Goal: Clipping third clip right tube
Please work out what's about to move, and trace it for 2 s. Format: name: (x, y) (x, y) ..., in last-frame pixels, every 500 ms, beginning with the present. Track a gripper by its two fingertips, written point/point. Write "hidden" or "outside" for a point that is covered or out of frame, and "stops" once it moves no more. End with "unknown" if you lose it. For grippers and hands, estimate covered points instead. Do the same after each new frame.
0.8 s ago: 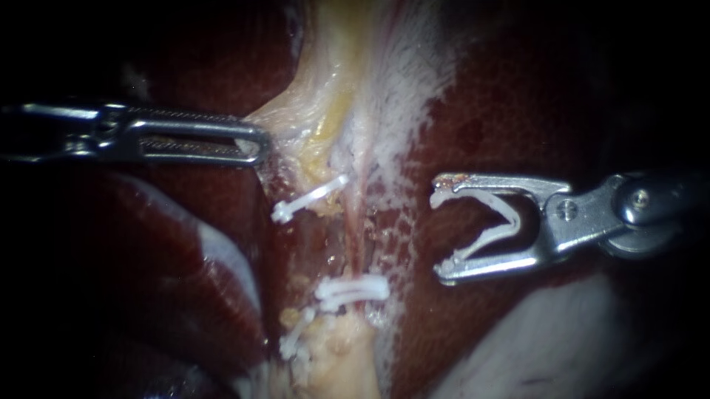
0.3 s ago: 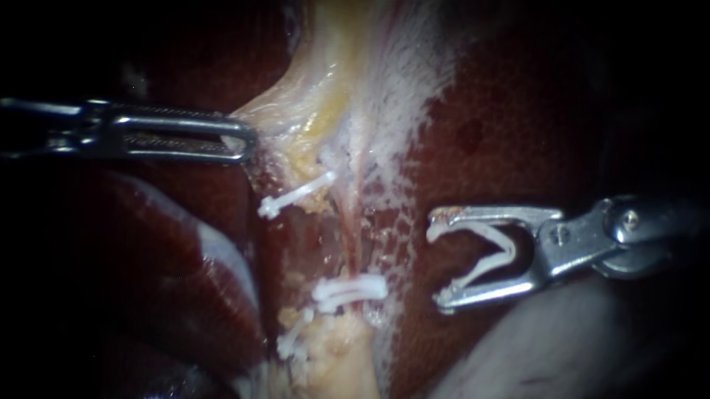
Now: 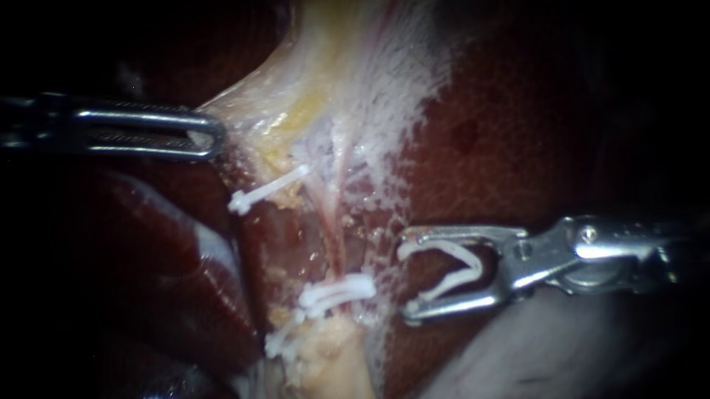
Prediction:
white surgical clip: (443, 273) (395, 250) (351, 256) (339, 260) (330, 264)
pale gallbladder tissue with tube: (304, 109) (288, 114) stops
left gripper: (223, 137)/(220, 132) (204, 156)/(201, 150) stops
right gripper: (402, 236)/(406, 318) (359, 221)/(353, 292) (325, 226)/(312, 294) (310, 229)/(299, 299) (297, 231)/(290, 303)

